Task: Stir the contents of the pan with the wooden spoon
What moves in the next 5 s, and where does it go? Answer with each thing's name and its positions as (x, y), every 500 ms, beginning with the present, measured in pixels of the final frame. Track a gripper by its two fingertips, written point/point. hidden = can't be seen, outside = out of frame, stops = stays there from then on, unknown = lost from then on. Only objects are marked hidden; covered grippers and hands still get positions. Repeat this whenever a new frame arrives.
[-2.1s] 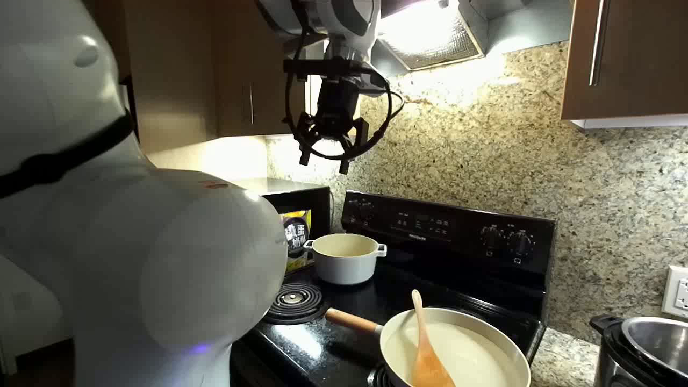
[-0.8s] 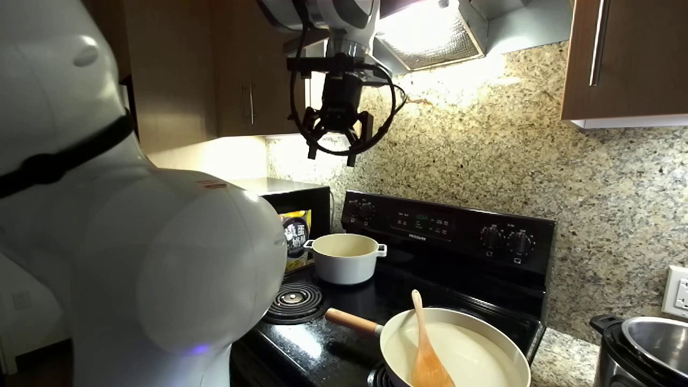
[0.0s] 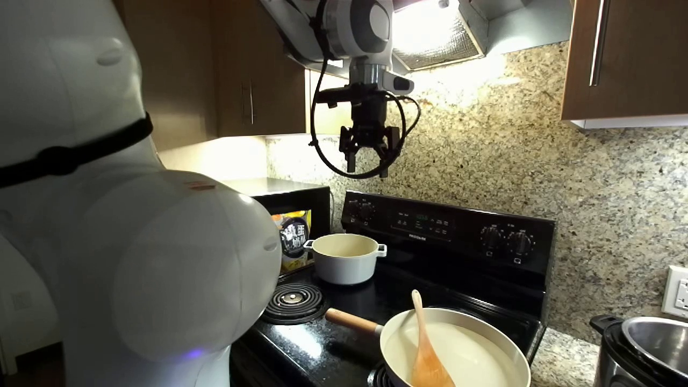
gripper: (383, 176)/(353, 172) (384, 184)/(355, 179) (409, 214)/(377, 212) (420, 230)/(385, 229) (425, 233)/(389, 232) (454, 262)/(415, 261) (441, 273)/(407, 274) (432, 272)/(398, 271) (428, 290)/(394, 289) (428, 294)/(395, 295) (428, 295)/(402, 297)

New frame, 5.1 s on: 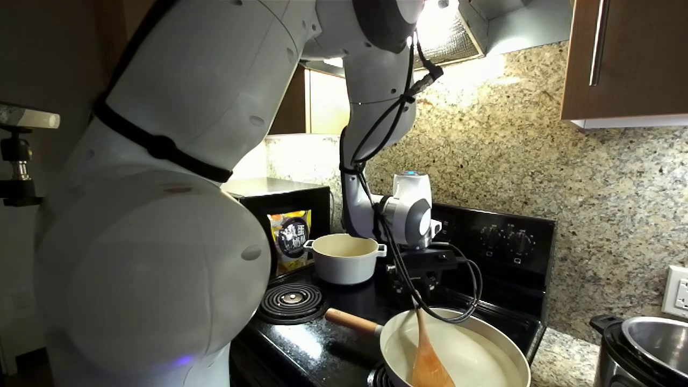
wooden spoon: (429, 353) (429, 352) (430, 352) (429, 350) (413, 330) (423, 318) (448, 322) (464, 335) (466, 350) stops
gripper: (427, 295)/(403, 297) (421, 300)/(412, 300) (423, 299)/(414, 299) (416, 289)/(407, 290) (403, 269)/(395, 269) (423, 250)/(414, 250) (452, 250)/(443, 250) (475, 258)/(465, 258) (480, 284)/(470, 282) (476, 293)/(465, 291) (476, 293)/(465, 291)

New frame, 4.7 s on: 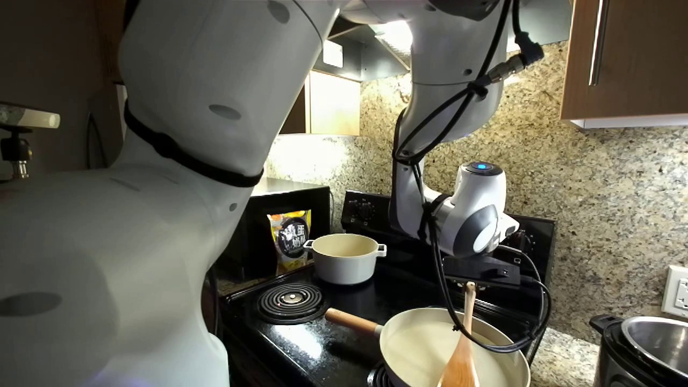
wooden spoon: (462, 354) (461, 353) (449, 346) (452, 329) (458, 310) (466, 330) (469, 349) (450, 351) (428, 333) (439, 318) (460, 322)
gripper: (476, 293)/(465, 291) (475, 293)/(464, 291) (460, 283)/(450, 282) (444, 259)/(435, 259) (457, 245)/(448, 246) (473, 261)/(463, 261) (463, 281)/(453, 281) (440, 286)/(431, 286) (416, 270)/(408, 270) (426, 254)/(418, 255) (449, 250)/(441, 251)

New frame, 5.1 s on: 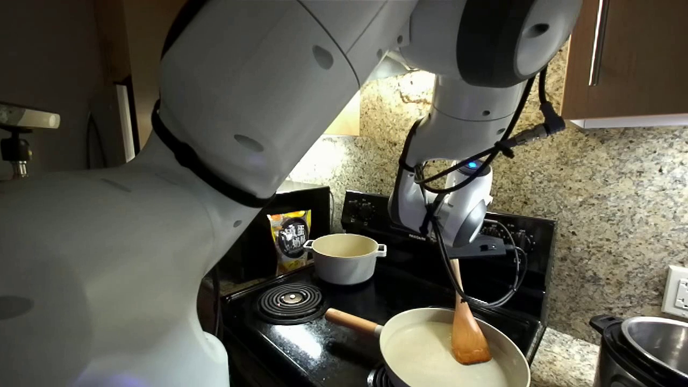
wooden spoon: (466, 324) (466, 344) (448, 348) (442, 334) (439, 317) (459, 311) (463, 328) (466, 346) (450, 348) (444, 344) (447, 338)
gripper: (456, 254)/(448, 254) (462, 271)/(452, 271) (440, 275)/(431, 274) (422, 265)/(414, 266) (422, 251)/(414, 252) (441, 245)/(433, 246) (451, 257)/(443, 258) (456, 272)/(447, 272) (441, 280)/(432, 279) (419, 273)/(411, 272) (416, 265)/(408, 265)

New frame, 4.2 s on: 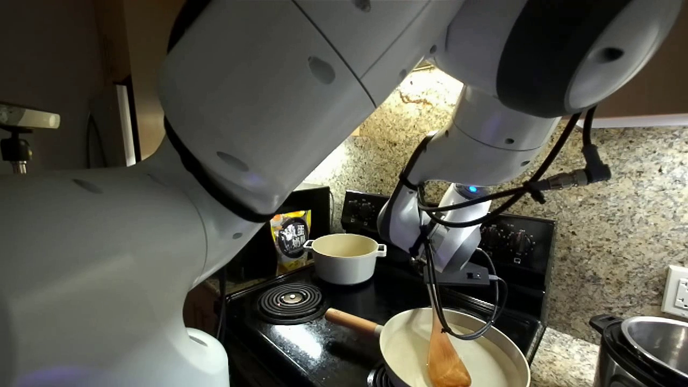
wooden spoon: (443, 348) (445, 342) (448, 335) (451, 330) (454, 342) (445, 347) (434, 341) (442, 325) (455, 325) (459, 341) (442, 345)
gripper: (432, 277)/(423, 277) (414, 270)/(406, 270) (421, 261)/(413, 261) (435, 262)/(427, 262) (435, 275)/(427, 275) (417, 285)/(409, 286) (401, 279)/(394, 280) (411, 259)/(404, 260) (435, 257)/(427, 258) (441, 270)/(433, 271) (420, 277)/(412, 277)

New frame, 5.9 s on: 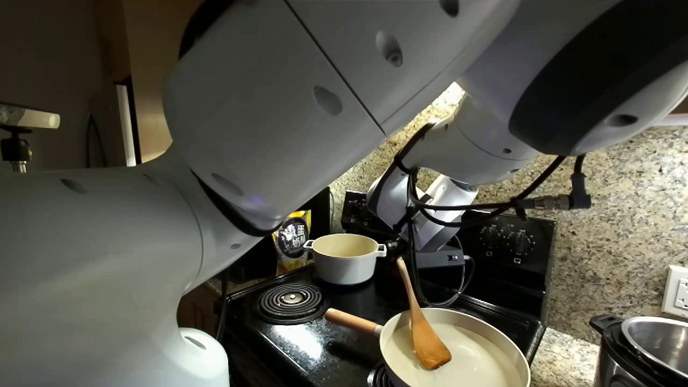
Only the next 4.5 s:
wooden spoon: (423, 326) (439, 324) (455, 338) (443, 348) (430, 338) (431, 327) (443, 331) (460, 344) (447, 345) (432, 345)
gripper: (400, 260)/(393, 260) (421, 253)/(413, 254) (433, 266)/(424, 267) (408, 284)/(400, 285) (392, 279)/(385, 280) (397, 260)/(390, 261) (416, 257)/(408, 258) (434, 267)/(426, 268) (426, 290)/(418, 290) (403, 287)/(396, 287)

